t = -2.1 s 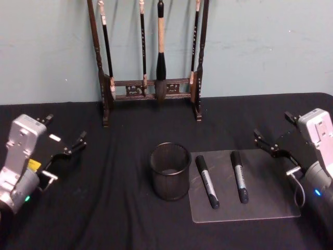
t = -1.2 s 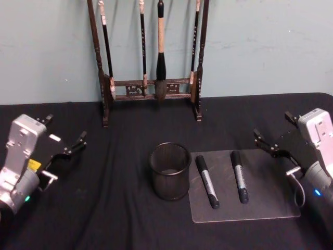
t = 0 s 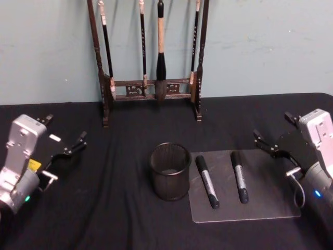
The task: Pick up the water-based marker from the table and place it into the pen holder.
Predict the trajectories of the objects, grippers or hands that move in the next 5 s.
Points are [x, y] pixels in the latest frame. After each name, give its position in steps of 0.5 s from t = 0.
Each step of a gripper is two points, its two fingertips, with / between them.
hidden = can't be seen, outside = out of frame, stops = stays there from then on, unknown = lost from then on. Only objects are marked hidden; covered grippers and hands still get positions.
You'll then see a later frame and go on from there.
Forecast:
robot's right gripper: [257, 132]/[287, 115] [250, 137]/[280, 122] [241, 147]/[269, 132] [233, 161]/[259, 145] [230, 171]/[255, 157] [229, 176]/[254, 162] [228, 178]/[253, 164] [228, 179]/[253, 165] [229, 177]/[251, 165] [235, 174]/[246, 168] [238, 173]/[244, 170]

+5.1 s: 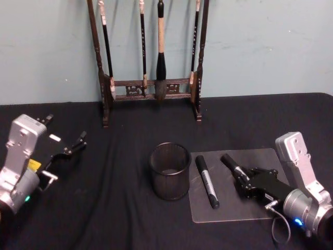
black marker with white label: [241, 174] [241, 164] [239, 146] [220, 134] [198, 127] [177, 125] [167, 132] [166, 148] [164, 164] stops
robot's right gripper: [238, 173]/[244, 170] [237, 161]/[242, 158] [235, 144]/[240, 140] [214, 132]/[219, 129] [194, 124]/[199, 120] [170, 123]/[175, 119] [158, 126]/[163, 122] [151, 130]/[156, 125] [149, 131]/[157, 123] [143, 136]/[163, 118] [149, 134]/[173, 113]

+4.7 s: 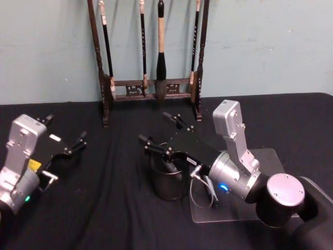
robot's right gripper: [142, 137]/[164, 116] [156, 132]/[180, 112] [177, 129]/[204, 112] [193, 126]/[223, 113] [200, 137]/[231, 125] [202, 153]/[231, 143] [199, 164]/[227, 154] [196, 170]/[223, 159] [195, 173]/[222, 162] [196, 173]/[222, 162] [202, 170]/[216, 164]

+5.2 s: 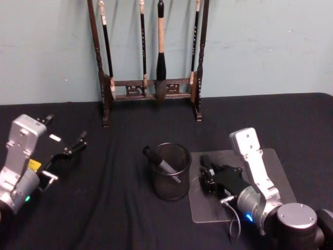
black marker with white label: [214, 179] [215, 176] [216, 171] [217, 161] [219, 151] [220, 141] [210, 132] [195, 124] [182, 122] [176, 124] [169, 128]
robot's right gripper: [205, 169]/[213, 166] [206, 169]/[213, 166] [207, 160]/[214, 158] [207, 152]/[214, 149] [209, 142]/[217, 139] [211, 133]/[219, 130] [201, 122]/[208, 118] [184, 116]/[191, 112] [172, 115]/[179, 111] [166, 116]/[173, 112] [159, 121]/[166, 116]

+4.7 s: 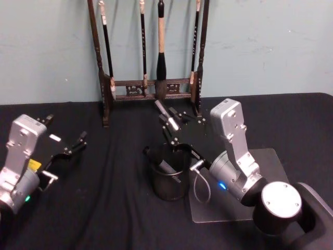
black marker with white label: [174, 124] [166, 130] [163, 131] [161, 129] [165, 149] [167, 164] [168, 167] stops
robot's right gripper: [163, 117]/[170, 113] [156, 124]/[163, 118] [152, 124]/[159, 119] [151, 122]/[157, 117] [151, 121]/[157, 116] [144, 125]/[162, 112] [140, 129]/[167, 110] [149, 130]/[176, 111] [168, 126]/[196, 110] [187, 126]/[216, 113] [200, 130]/[229, 118]

